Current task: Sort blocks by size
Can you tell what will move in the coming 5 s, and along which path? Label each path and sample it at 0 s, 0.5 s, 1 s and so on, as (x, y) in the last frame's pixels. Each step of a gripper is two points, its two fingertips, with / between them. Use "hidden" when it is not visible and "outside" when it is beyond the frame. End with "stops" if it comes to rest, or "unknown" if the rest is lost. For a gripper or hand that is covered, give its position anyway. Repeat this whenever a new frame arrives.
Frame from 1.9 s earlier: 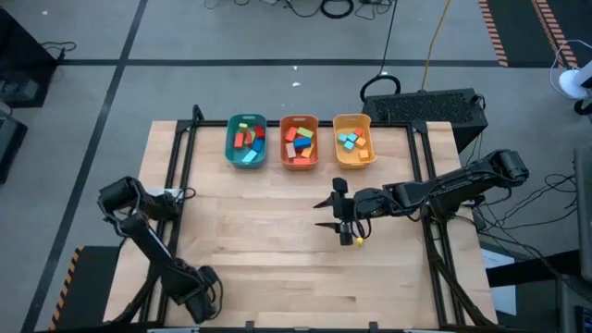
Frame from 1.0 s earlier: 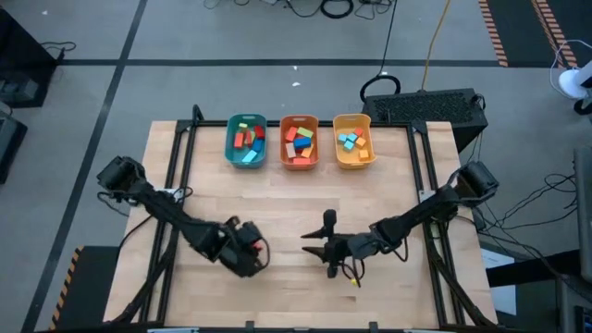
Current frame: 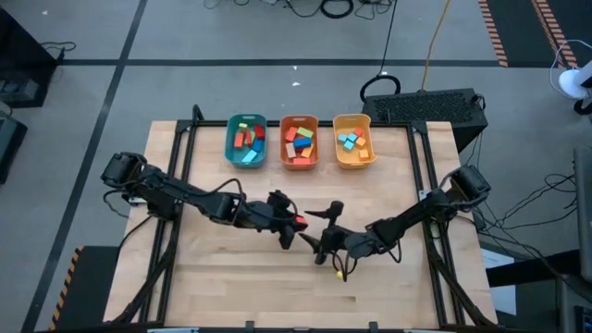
red cube block: (300, 220) (302, 219) (302, 218) (302, 218) (308, 207) (319, 187) hidden (355, 140) hidden hidden hidden
robot's left gripper: (304, 219)/(307, 225) (307, 217)/(311, 224) (307, 215)/(310, 221) (304, 210)/(310, 220) (303, 199)/(308, 212) (279, 178)/(287, 194) (272, 174)/(281, 188) (273, 159)/(283, 174) stops
robot's right gripper: (300, 232)/(306, 212) (299, 225)/(303, 213) (298, 226)/(301, 215) (299, 224)/(301, 216) (301, 222)/(303, 214) (312, 200)/(314, 192) (343, 158)/(346, 152) (354, 146)/(358, 142) (356, 148)/(361, 142) (348, 149)/(354, 141) (341, 150)/(345, 142)

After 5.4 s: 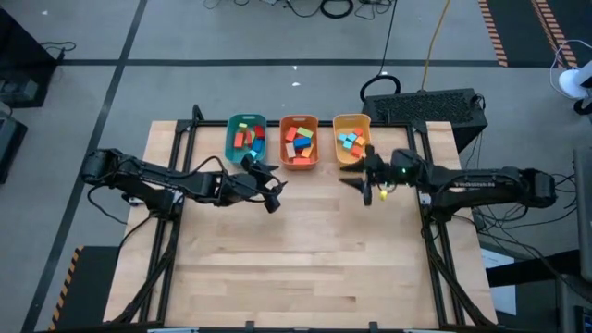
robot's left gripper: (278, 166)/(287, 181) (288, 177)/(295, 193) (289, 191)/(293, 206) (276, 189)/(278, 194) (273, 196)/(273, 196) (263, 192)/(263, 192) (254, 193)/(254, 193) (252, 196)/(252, 196) (251, 187)/(251, 187) (238, 179)/(238, 179) (232, 180)/(232, 180)
robot's right gripper: (339, 177)/(340, 169) (335, 211)/(333, 201) (346, 238)/(343, 229) (362, 223)/(362, 222) (373, 214)/(373, 214) (375, 210)/(375, 210) (384, 202)/(384, 202) (375, 202)/(375, 202) (382, 192)/(382, 192) (380, 189)/(380, 189) (376, 198)/(376, 198)

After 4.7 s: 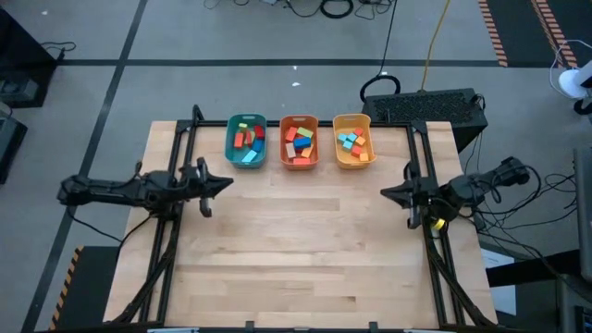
robot's right gripper: (381, 192)/(381, 192) (372, 197)/(372, 197) (368, 193)/(368, 193) (368, 195)/(368, 195) (374, 192)/(374, 192) (371, 195)/(371, 195) stops

